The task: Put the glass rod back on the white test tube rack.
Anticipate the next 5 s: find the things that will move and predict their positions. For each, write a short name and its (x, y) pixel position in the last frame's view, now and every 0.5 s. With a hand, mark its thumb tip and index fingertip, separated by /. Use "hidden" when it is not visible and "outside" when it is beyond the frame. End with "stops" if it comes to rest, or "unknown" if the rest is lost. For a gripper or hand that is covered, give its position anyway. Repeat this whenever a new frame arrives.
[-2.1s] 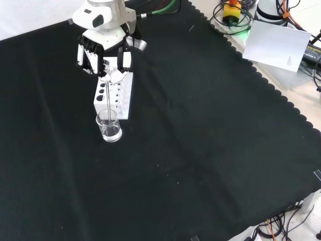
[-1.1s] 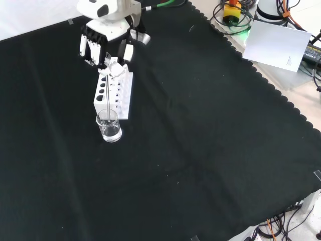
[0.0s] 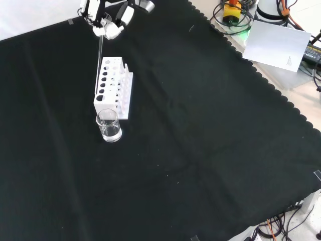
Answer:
glass rod: (99, 62) (98, 57) (104, 54) (109, 50) (115, 48) (119, 49) (119, 50) (116, 53) (118, 59) (117, 62) (114, 62)
white and black robot hand: (107, 35)/(99, 32) (107, 30)/(98, 27) (112, 27)/(104, 24) (118, 22)/(110, 18) (125, 20)/(116, 17) (129, 21)/(120, 18) (128, 23)/(119, 20) (125, 25)/(117, 23) (126, 31)/(117, 29) (125, 35)/(116, 32) (122, 35)/(113, 32)

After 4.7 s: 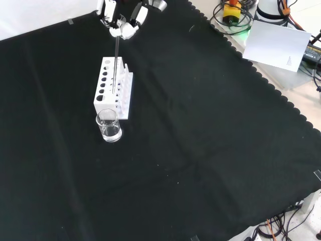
glass rod: (116, 63) (113, 61) (112, 63) (111, 64) (110, 65) (111, 71) (111, 76) (111, 82) (112, 86) (112, 87) (109, 87)
white and black robot hand: (124, 35)/(115, 33) (121, 34)/(112, 32) (119, 36)/(111, 34) (118, 37)/(110, 35) (116, 39)/(108, 37) (116, 45)/(109, 43) (116, 51)/(109, 50) (116, 58)/(109, 57) (117, 63)/(110, 62) (117, 64)/(110, 62) (112, 64)/(104, 64)

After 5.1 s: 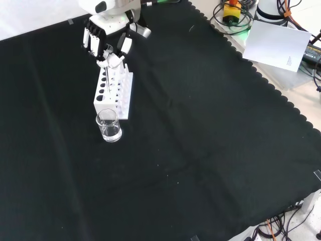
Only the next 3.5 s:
white and black robot hand: (111, 64)/(103, 64) (110, 67)/(102, 67) (108, 68)/(100, 68) (109, 69)/(98, 69) (110, 69)/(96, 70) (111, 70)/(93, 71) (112, 68)/(89, 68) (112, 62)/(89, 62)

